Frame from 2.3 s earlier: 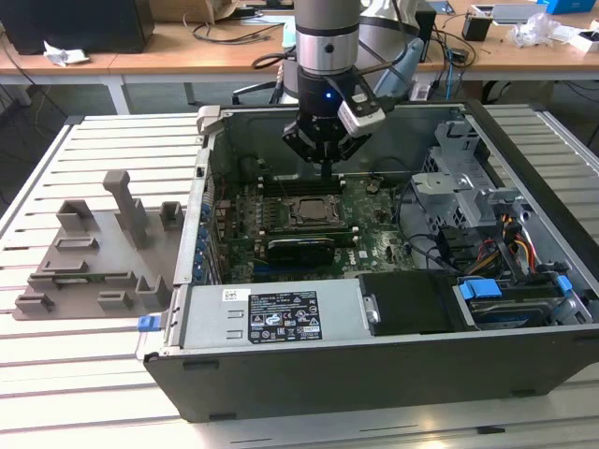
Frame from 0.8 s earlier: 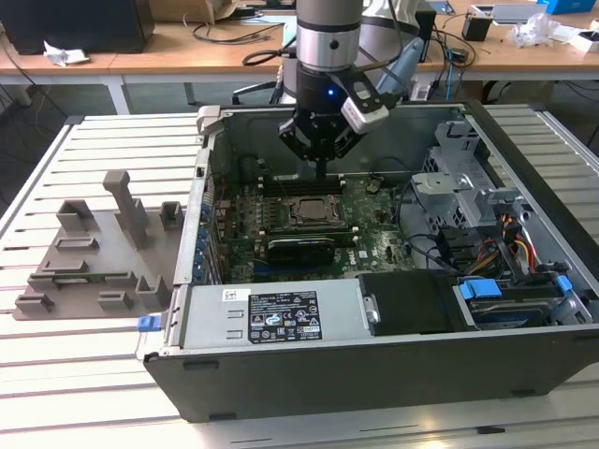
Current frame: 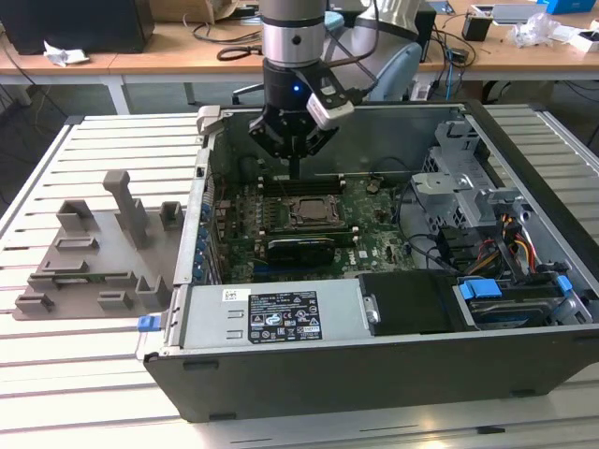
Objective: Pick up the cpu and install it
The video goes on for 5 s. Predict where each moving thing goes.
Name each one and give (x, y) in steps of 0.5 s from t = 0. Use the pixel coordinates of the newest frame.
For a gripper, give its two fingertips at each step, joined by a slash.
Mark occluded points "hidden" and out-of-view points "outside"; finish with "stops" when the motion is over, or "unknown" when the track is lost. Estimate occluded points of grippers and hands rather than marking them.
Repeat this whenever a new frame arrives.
thin metal CPU socket lever: (284, 190) (284, 190) (284, 190) (284, 190) (284, 190) (286, 189) (288, 188) (290, 188) (296, 187) (308, 188) (308, 188)
gripper: (291, 181)/(291, 181) (272, 177)/(271, 177) (264, 174)/(264, 174) (264, 175)/(264, 175) (269, 175)/(269, 175) (272, 175)/(272, 175) (277, 175)/(276, 175) (283, 175)/(283, 175) (291, 175)/(290, 175) stops

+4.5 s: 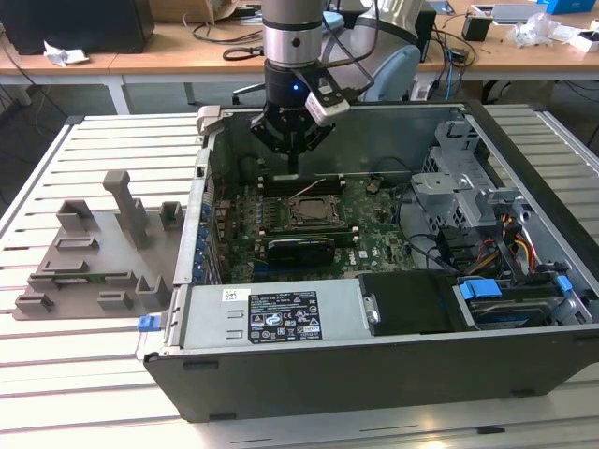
gripper: (292, 175)/(292, 175) (292, 178)/(292, 178) (295, 181)/(295, 181) (298, 187)/(298, 187) (300, 189)/(300, 189) (302, 190)/(302, 190) (306, 191)/(306, 191) (310, 193)/(309, 193) (314, 195)/(313, 195) (316, 197)/(316, 197) (317, 198)/(317, 198)

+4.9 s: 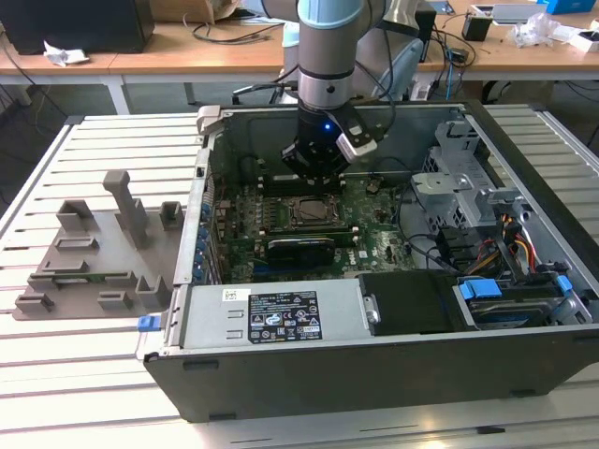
gripper: (317, 198)/(317, 198) (317, 200)/(317, 200) (318, 198)/(317, 198) (318, 198)/(318, 198) (319, 199)/(319, 199) (320, 200)/(320, 200) (320, 199)/(320, 199) (320, 195)/(320, 195) (321, 198)/(321, 198) (323, 206)/(322, 206) (324, 210)/(323, 210)

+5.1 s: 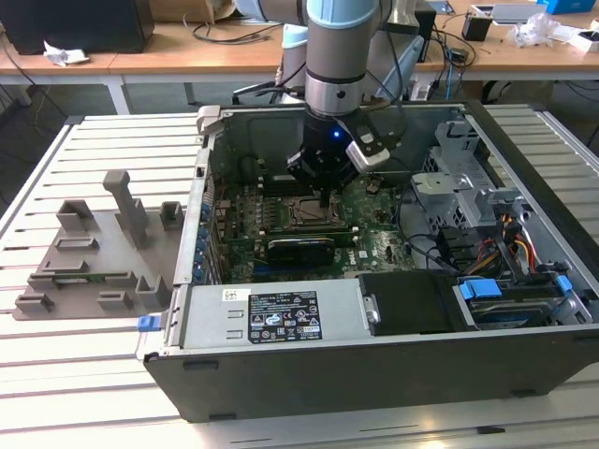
gripper: (324, 209)/(323, 209) (324, 204)/(324, 204) (325, 197)/(324, 197) (325, 192)/(325, 192) (326, 184)/(325, 184) (326, 180)/(326, 180) (326, 180)/(326, 180) (326, 180)/(326, 180) (326, 180)/(326, 180) (326, 183)/(326, 183) (327, 190)/(327, 190)

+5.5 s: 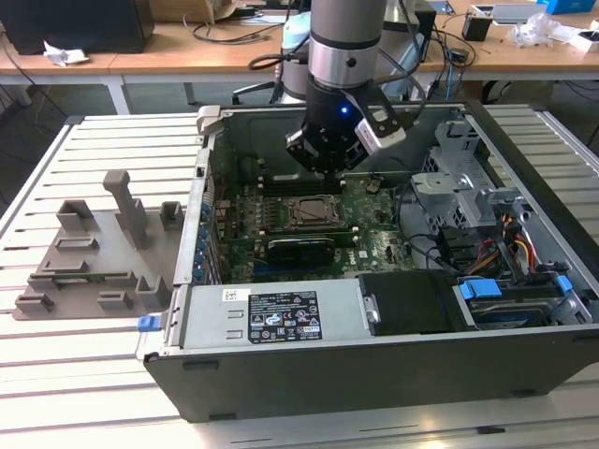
gripper: (328, 194)/(327, 194) (326, 199)/(326, 199) (316, 210)/(316, 210) (309, 219)/(309, 219) (309, 224)/(308, 224) (307, 228)/(306, 228) (303, 230)/(302, 230) (298, 231)/(297, 231) (293, 230)/(292, 230) (287, 230)/(287, 230) (287, 230)/(286, 230)

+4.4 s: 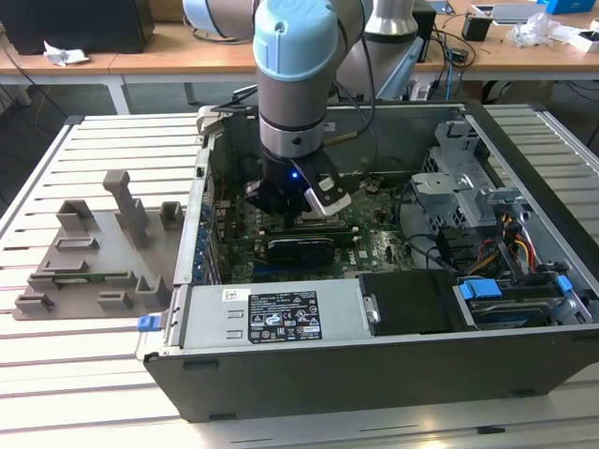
gripper: (288, 230)/(288, 230) (287, 230)/(286, 230) (286, 228)/(286, 229) (286, 231)/(286, 231) (287, 223)/(287, 223) (297, 225)/(296, 225) (309, 226)/(308, 226) (311, 224)/(310, 224) (311, 219)/(310, 219) (312, 206)/(311, 206) (312, 193)/(312, 193)

